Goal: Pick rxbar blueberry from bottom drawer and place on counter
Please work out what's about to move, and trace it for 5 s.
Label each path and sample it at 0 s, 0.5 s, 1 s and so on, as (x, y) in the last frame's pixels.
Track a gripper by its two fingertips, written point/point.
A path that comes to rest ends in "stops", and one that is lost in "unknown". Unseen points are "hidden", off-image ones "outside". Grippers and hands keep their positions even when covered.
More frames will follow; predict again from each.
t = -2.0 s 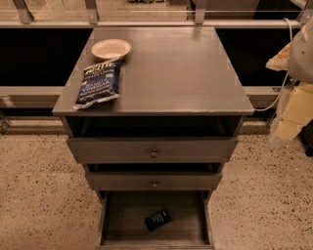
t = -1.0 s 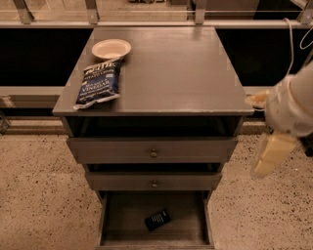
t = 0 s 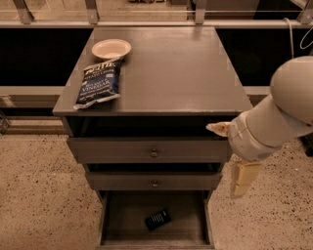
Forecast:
robot gripper: (206, 127)/(235, 197) (192, 142)/(221, 207) (178, 156)/(208, 217) (167, 169)/(198, 222) (156, 182)/(189, 227) (160, 184)/(188, 231) (168, 186)/(186, 238) (168, 186)/(186, 237) (172, 187)/(183, 238) (176, 190)/(178, 239) (176, 198)/(174, 245)

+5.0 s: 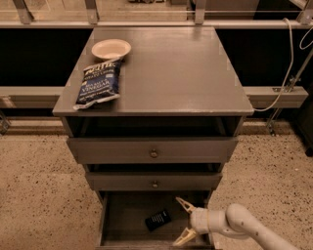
robot gripper: (176, 198)/(174, 245) (166, 199)/(162, 242) (163, 199)/(156, 240) (160, 199)/(152, 238) (157, 199)/(149, 237) (158, 201)/(150, 236) (159, 205)/(152, 232) (158, 209)/(153, 228) (157, 211)/(154, 225) stops

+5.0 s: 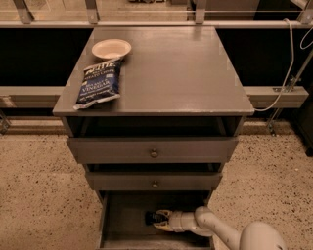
dark blue rxbar snack bar: (157, 218) (157, 223) (158, 225) (159, 227) (160, 229) (162, 230) (164, 231) (160, 236) (156, 240) (156, 227) (156, 207)
robot gripper: (156, 212)/(154, 224) (156, 216)/(154, 229) (156, 218)/(154, 231) (157, 219)/(155, 233) (159, 220)/(156, 235) (161, 222)/(158, 237) (162, 223)/(160, 239) (158, 226)/(156, 244) (154, 229)/(152, 248) (154, 217)/(151, 237) (155, 195)/(151, 217)

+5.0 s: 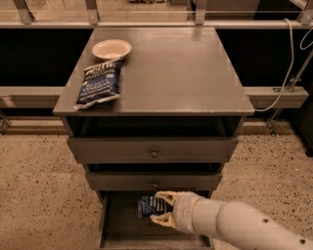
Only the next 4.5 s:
dark blue rxbar snack bar: (156, 207) (163, 180) (170, 159) (175, 135) (179, 96) (188, 76) (199, 71) (199, 80) (193, 89) (196, 94)
robot gripper: (155, 195)/(151, 217) (162, 167)/(158, 191) (168, 146)/(164, 170) (173, 122)/(168, 145) (177, 83)/(172, 106) (187, 65)/(180, 85) (201, 60)/(191, 77) (201, 70)/(190, 84) (195, 80)/(185, 92) (201, 73)/(182, 95)

